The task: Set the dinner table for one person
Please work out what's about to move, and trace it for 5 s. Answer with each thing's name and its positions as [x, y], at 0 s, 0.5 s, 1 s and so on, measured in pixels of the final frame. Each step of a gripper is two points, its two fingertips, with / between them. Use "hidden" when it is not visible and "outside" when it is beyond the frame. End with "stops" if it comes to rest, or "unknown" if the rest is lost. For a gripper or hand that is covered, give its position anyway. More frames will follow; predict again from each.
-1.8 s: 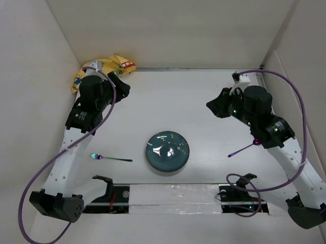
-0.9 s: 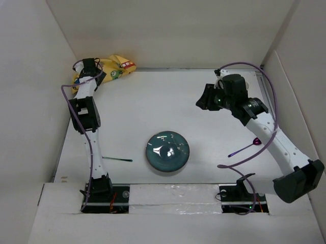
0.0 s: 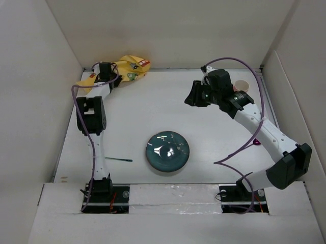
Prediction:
yellow car-print placemat: [116, 72] [138, 83] [149, 91] [148, 92] [148, 92] [148, 92] [145, 71] [149, 74] [164, 87] [168, 90] [168, 89]
robot's left gripper: [121, 79]/[122, 78] [138, 50]/[139, 49] [144, 83]/[150, 80] [109, 96]/[119, 89] [108, 102]/[116, 95] [113, 97]/[114, 96] [95, 49]/[97, 48] [94, 49]/[95, 48] [111, 87]/[121, 80] [135, 99]/[145, 95] [138, 109]/[145, 106]
robot's right gripper: [185, 101]/[189, 101] [196, 91]/[200, 91] [180, 106]/[187, 106] [177, 102]/[184, 103] [176, 100]/[183, 101] [175, 100]/[175, 100] [211, 47]/[211, 47] [226, 53]/[226, 53] [212, 96]/[212, 96] [213, 89]/[213, 89] [212, 92]/[212, 92]

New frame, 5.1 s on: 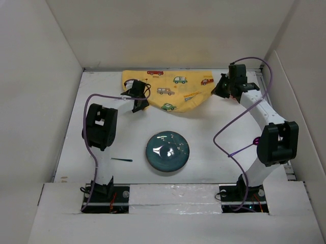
yellow car-print placemat: [168, 89] [169, 89] [171, 91] [181, 91] [168, 68] [163, 85] [165, 101] [169, 108] [169, 111] stops
robot's left gripper: [138, 109]/[145, 106] [140, 107]/[142, 106] [133, 104]/[134, 103] [118, 71]/[119, 70] [104, 35]/[104, 34] [114, 100]/[115, 99] [115, 120]/[116, 119] [115, 129]/[116, 128] [114, 134]/[116, 133] [112, 108]/[113, 108] [130, 110]/[134, 109]
robot's right gripper: [212, 92]/[212, 92] [212, 90]/[212, 90] [216, 85]/[216, 85] [224, 59]/[224, 59] [224, 33]/[224, 33] [212, 99]/[212, 99] [214, 119]/[214, 119] [221, 127]/[221, 127] [221, 132]/[221, 133] [212, 121]/[212, 121] [184, 151]/[190, 153]

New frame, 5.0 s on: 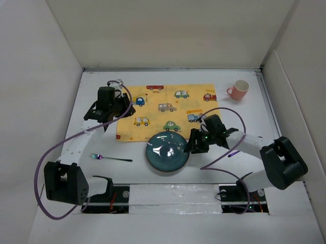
dark teal plate: [168, 151] [165, 152] [166, 110] stops
pink mug: [239, 90] [239, 90] [239, 90] [239, 90] [239, 90] [239, 90] [239, 90] [230, 87] [208, 79] [207, 87] [207, 88]
robot's left gripper: [130, 110]/[134, 109] [126, 109]/[132, 108] [125, 104]/[132, 104] [126, 104]/[133, 103] [126, 106]/[133, 105] [140, 112]/[141, 111] [148, 121]/[155, 123] [150, 122]/[157, 123] [150, 121]/[156, 122] [150, 122]/[156, 123] [150, 119]/[157, 120]
robot's right gripper: [184, 151]/[190, 153] [181, 152]/[181, 152] [181, 109]/[181, 109] [180, 111]/[180, 111] [181, 112]/[186, 116] [232, 80]/[232, 80] [247, 86]/[253, 90] [241, 91]/[241, 91] [216, 81]/[216, 81] [215, 87]/[216, 87] [215, 74]/[216, 75]

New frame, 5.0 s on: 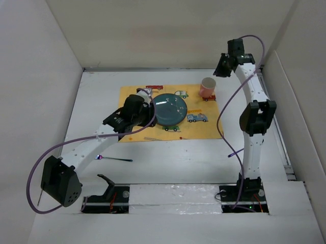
purple spoon: [247, 146] [247, 146] [247, 146] [247, 147] [247, 147] [224, 119] [195, 121] [196, 113] stops
robot's left gripper: [150, 119]/[157, 120] [154, 122]/[160, 124] [149, 132]/[155, 134] [150, 133]/[156, 135] [149, 133]/[156, 135] [148, 133]/[155, 134] [141, 127]/[147, 126] [132, 138]/[139, 133] [124, 155]/[132, 147] [109, 155]/[113, 146] [110, 159]/[114, 151]
robot's right gripper: [215, 74]/[216, 75] [239, 120]/[239, 120] [248, 143]/[252, 148] [248, 146]/[251, 149] [250, 146]/[250, 146] [224, 116]/[224, 116] [193, 120]/[193, 120] [197, 111]/[197, 111] [192, 111]/[200, 112] [188, 123]/[194, 122] [191, 118]/[197, 118]

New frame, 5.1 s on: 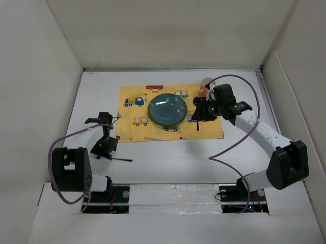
iridescent fork: [111, 158] [111, 158] [111, 158] [111, 158] [111, 158] [110, 160] [105, 168] stops
robot's left gripper: [110, 159]/[114, 151] [109, 157]/[113, 149] [104, 141]/[107, 135] [113, 160]/[116, 152] [115, 160]/[117, 153] [115, 157]/[117, 152] [107, 147]/[110, 140] [98, 154]/[103, 148] [92, 165]/[102, 157] [97, 163]/[103, 159] [99, 161]/[103, 158]
robot's right gripper: [192, 118]/[197, 118] [192, 111]/[198, 112] [183, 116]/[183, 116] [179, 127]/[182, 126] [185, 123]/[187, 122] [189, 117]/[192, 116] [187, 119]/[187, 119] [173, 131]/[176, 130] [178, 135]/[182, 133] [179, 135]/[182, 134] [181, 133]/[183, 132]

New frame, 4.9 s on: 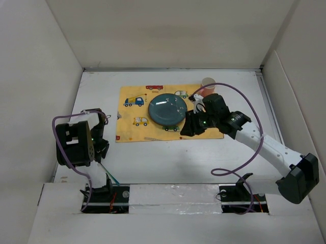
iridescent fork: [105, 168] [104, 168] [104, 168] [105, 168] [111, 162] [126, 149] [126, 146] [123, 136] [135, 112] [137, 112] [137, 116]
robot's left gripper: [99, 162]/[103, 158] [93, 119]/[97, 112] [105, 104]/[111, 97] [109, 115]/[116, 113] [111, 124]/[119, 121] [103, 124]/[110, 119] [96, 124]/[103, 118] [98, 126]/[105, 120] [102, 127]/[109, 122] stops
robot's right gripper: [180, 133]/[184, 131] [165, 142]/[165, 142] [118, 156]/[126, 149] [99, 170]/[109, 161] [112, 163]/[112, 163] [129, 147]/[129, 147] [126, 149]/[126, 149] [124, 117]/[124, 117] [136, 111]/[136, 111] [138, 112]/[138, 112] [136, 114]/[138, 115]

